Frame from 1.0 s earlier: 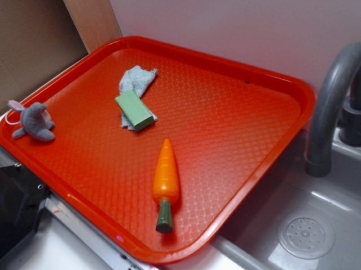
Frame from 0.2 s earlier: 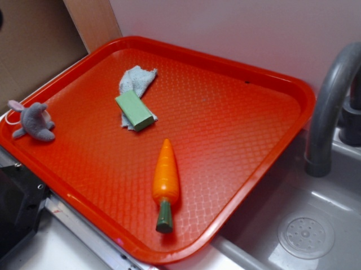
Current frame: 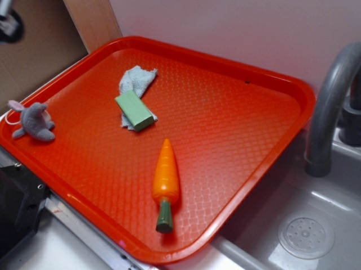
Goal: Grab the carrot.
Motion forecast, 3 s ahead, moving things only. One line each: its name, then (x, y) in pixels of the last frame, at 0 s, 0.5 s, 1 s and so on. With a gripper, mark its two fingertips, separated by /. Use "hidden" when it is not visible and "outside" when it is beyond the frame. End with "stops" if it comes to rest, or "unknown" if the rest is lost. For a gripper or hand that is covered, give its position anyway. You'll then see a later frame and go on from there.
orange toy carrot: (166, 184) (166, 184) (167, 186) (168, 188) (170, 191) (119, 127) (68, 63)
robot's right gripper: outside/(16, 29) (60, 87)/(107, 82) (128, 134)/(175, 138) (159, 167)/(205, 176) (174, 173)/(206, 180) (159, 165)/(185, 176) (106, 71)/(131, 79)

